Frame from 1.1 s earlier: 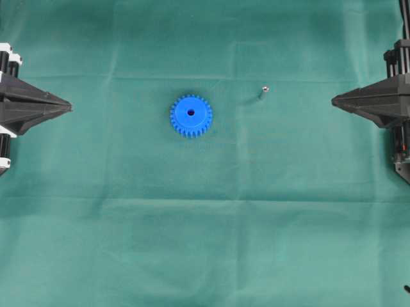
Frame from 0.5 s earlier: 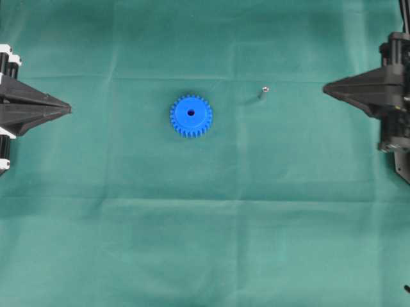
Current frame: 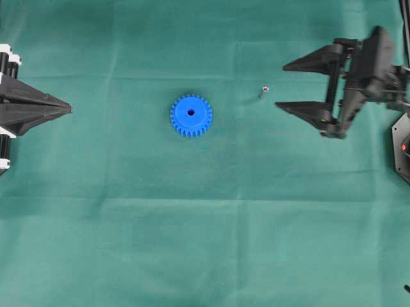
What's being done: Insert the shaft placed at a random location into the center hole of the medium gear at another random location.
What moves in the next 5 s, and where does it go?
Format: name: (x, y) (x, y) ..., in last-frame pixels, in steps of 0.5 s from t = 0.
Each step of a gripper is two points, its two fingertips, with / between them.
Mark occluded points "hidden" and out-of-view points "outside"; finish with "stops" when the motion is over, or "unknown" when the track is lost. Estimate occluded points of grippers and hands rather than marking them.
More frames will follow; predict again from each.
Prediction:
small metal shaft: (264, 93) (264, 93) (264, 92) (263, 91) (264, 87) (262, 81) (242, 86) (200, 97) (189, 101) (187, 103) (187, 104)
robot's right gripper: (272, 106)/(280, 65) (259, 100)/(269, 67) (256, 102)/(266, 71) (260, 89)/(262, 84) (260, 81)/(262, 76) (263, 78)/(264, 72) (233, 85)/(234, 79) (188, 95)/(189, 89) (182, 96)/(183, 90) (181, 103)/(182, 97) (180, 102)/(181, 97)

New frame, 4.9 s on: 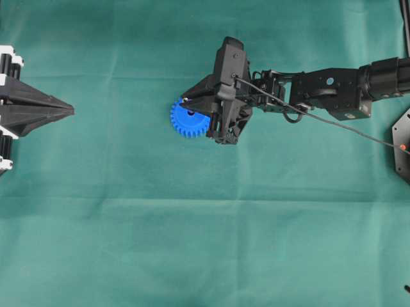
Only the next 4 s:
small metal shaft: (186, 104) (190, 102) (187, 106) (186, 107) (187, 105) (188, 107) (190, 111) stops
robot's right gripper: (179, 102)/(180, 97) (184, 100)/(184, 94) (180, 105)/(181, 99) (178, 106)/(179, 100) (180, 102)/(181, 97) (181, 106)/(182, 100) (183, 110)/(184, 105) (185, 112)/(186, 107) (182, 127)/(187, 95)

